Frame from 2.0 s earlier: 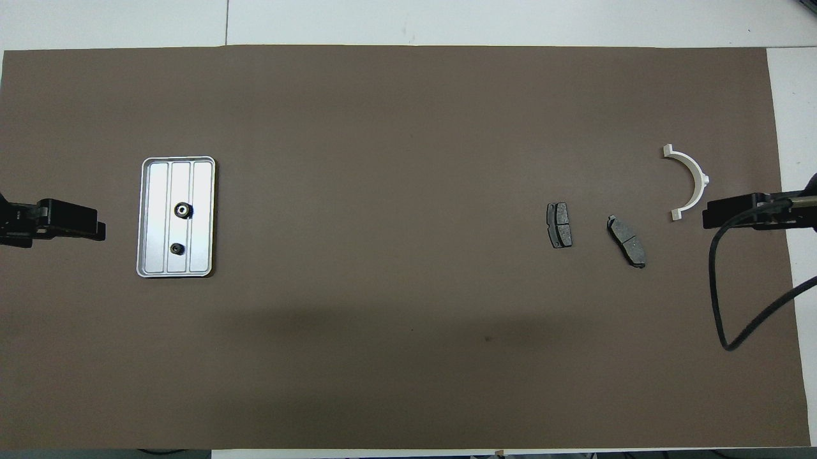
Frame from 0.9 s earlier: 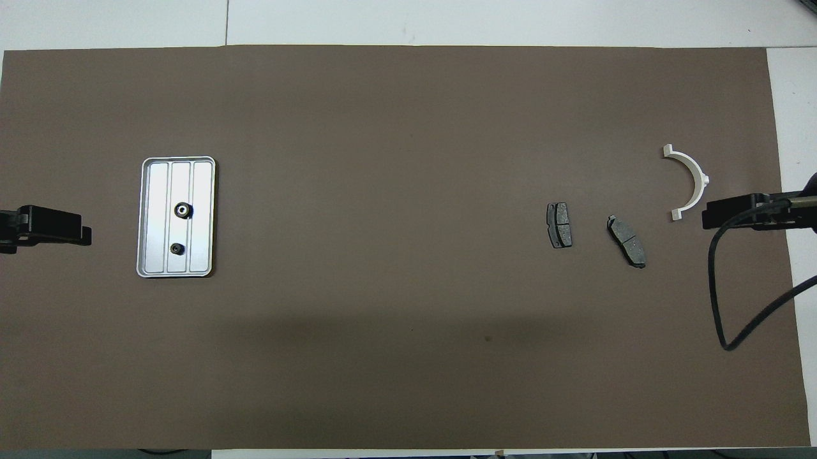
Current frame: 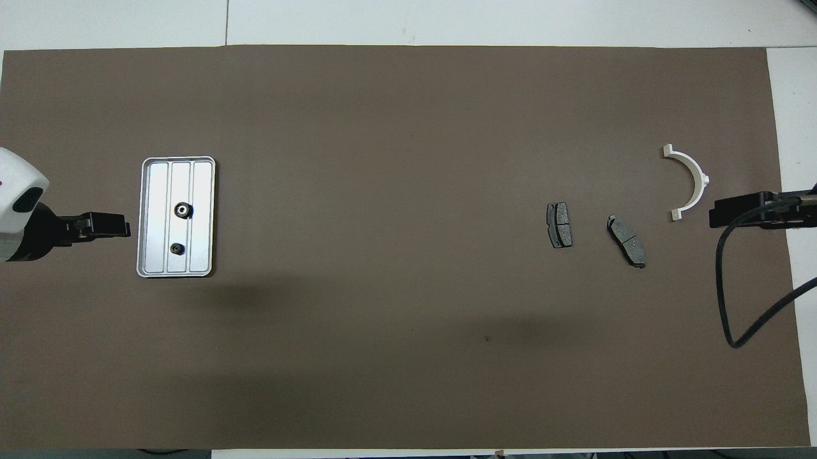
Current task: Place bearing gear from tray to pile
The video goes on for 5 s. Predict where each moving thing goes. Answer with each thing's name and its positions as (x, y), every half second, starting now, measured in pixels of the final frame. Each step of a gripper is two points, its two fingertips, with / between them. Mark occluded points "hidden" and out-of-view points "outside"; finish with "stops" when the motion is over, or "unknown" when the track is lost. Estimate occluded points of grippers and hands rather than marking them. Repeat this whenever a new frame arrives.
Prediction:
robot's left gripper: (123, 228)/(66, 238) (154, 222)/(103, 229) (171, 228)/(123, 235) (185, 233)/(144, 238) (191, 244)/(151, 250) (192, 245)/(152, 250) (192, 246)/(156, 251) (179, 247)/(167, 249) (167, 231)/(155, 233) (249, 184)/(236, 188) (363, 210)/(352, 213)
robot's right gripper: (793, 219)/(716, 218) (793, 219)/(716, 218) (792, 219)/(716, 218) (790, 219)/(713, 219) (767, 220)/(692, 220) (665, 228)/(600, 220) (608, 227)/(550, 216) (607, 228)/(550, 216) (608, 228)/(550, 216) (607, 227)/(549, 215) (596, 229)/(539, 218)

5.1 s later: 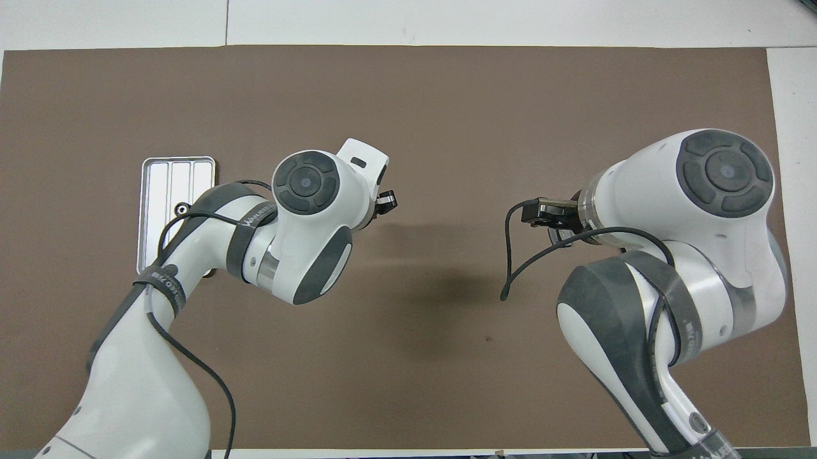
larger bearing gear with silver centre: (183, 209) (183, 209) (183, 209) (183, 209) hidden (183, 209) (183, 209) (183, 209) (183, 209) (182, 207) (175, 194)
robot's left gripper: (370, 212)/(359, 215) (376, 213)/(365, 216) (379, 216)/(368, 219) (388, 211)/(356, 222) (279, 165)/(233, 180) (136, 163)/(84, 176) (180, 192)/(134, 204) (192, 201)/(149, 212) (198, 206)/(156, 217) (189, 207)/(170, 211) (173, 184)/(155, 189)
robot's right gripper: (593, 229)/(537, 220) (584, 231)/(528, 224) (584, 232)/(528, 224) (575, 231)/(520, 223) (522, 238)/(471, 225) (453, 235)/(407, 216) (406, 229)/(365, 208) (397, 218)/(358, 197) (395, 222)/(358, 203) (390, 221)/(361, 206) (379, 215)/(369, 210)

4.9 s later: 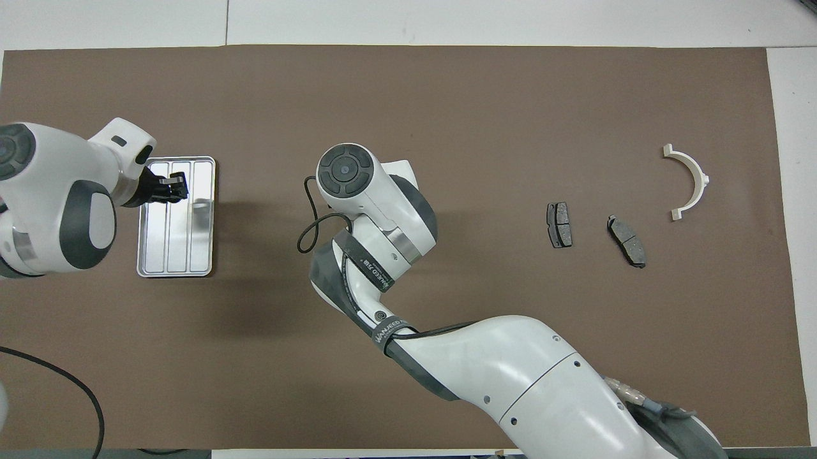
robot's left gripper: (181, 193)/(164, 197) (143, 151)/(123, 157) (216, 156)/(197, 163) (360, 194)/(342, 201) (414, 209)/(398, 216) (409, 207)/(394, 214) (408, 209)/(394, 216) (411, 196)/(373, 214) (314, 144)/(267, 165) (58, 109)/outside (8, 178)/outside
robot's right gripper: (379, 215)/(369, 210) (417, 201)/(407, 198) (566, 145)/(553, 145) (611, 150)/(599, 152) (626, 155)/(615, 157) (632, 153)/(604, 158) (644, 148)/(598, 158) (624, 160)/(573, 167) (581, 173)/(530, 172) (461, 214)/(414, 197) (420, 219)/(379, 201)

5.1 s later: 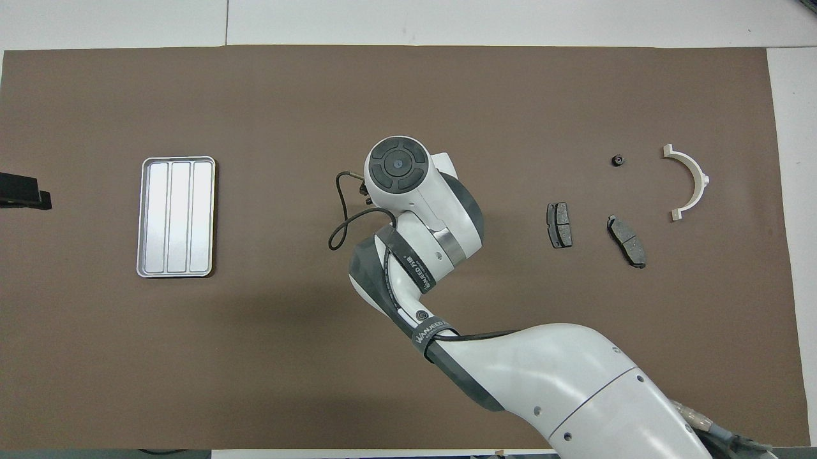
robot's left gripper: (41, 201)/outside (109, 215)/(42, 220) (108, 215)/(43, 222) (106, 216)/(41, 223) (107, 198)/(42, 204) (115, 200)/(49, 206) (108, 200)/(42, 206) (109, 202)/(43, 208) (100, 209)/(33, 216) stops
robot's right gripper: (422, 216)/(382, 197) (421, 220)/(382, 202) (422, 224)/(385, 209) (414, 218)/(399, 212) (466, 191)/(450, 188) (568, 147)/(551, 148) (578, 153)/(562, 156) (588, 152)/(556, 157) (610, 145)/(564, 152) (636, 146)/(585, 153) (710, 196)/(644, 204)

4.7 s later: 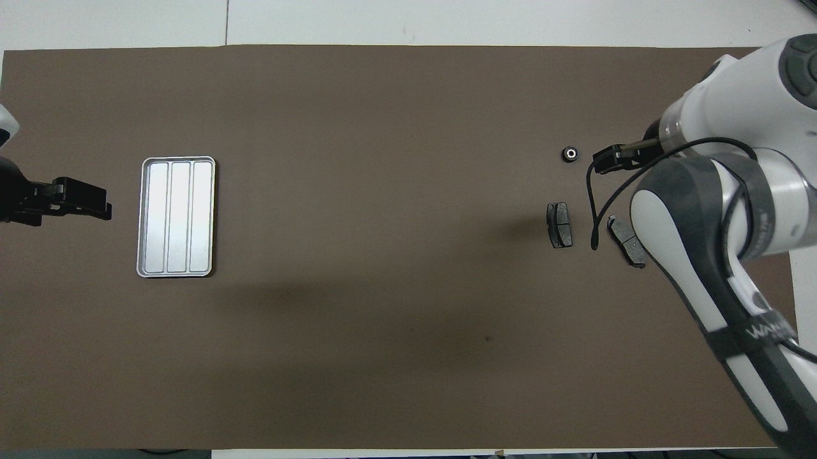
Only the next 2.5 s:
robot's right gripper: (664, 162)/(607, 170) (724, 212)/(656, 218) (739, 238)/(668, 236) (754, 236)/(681, 235) stops

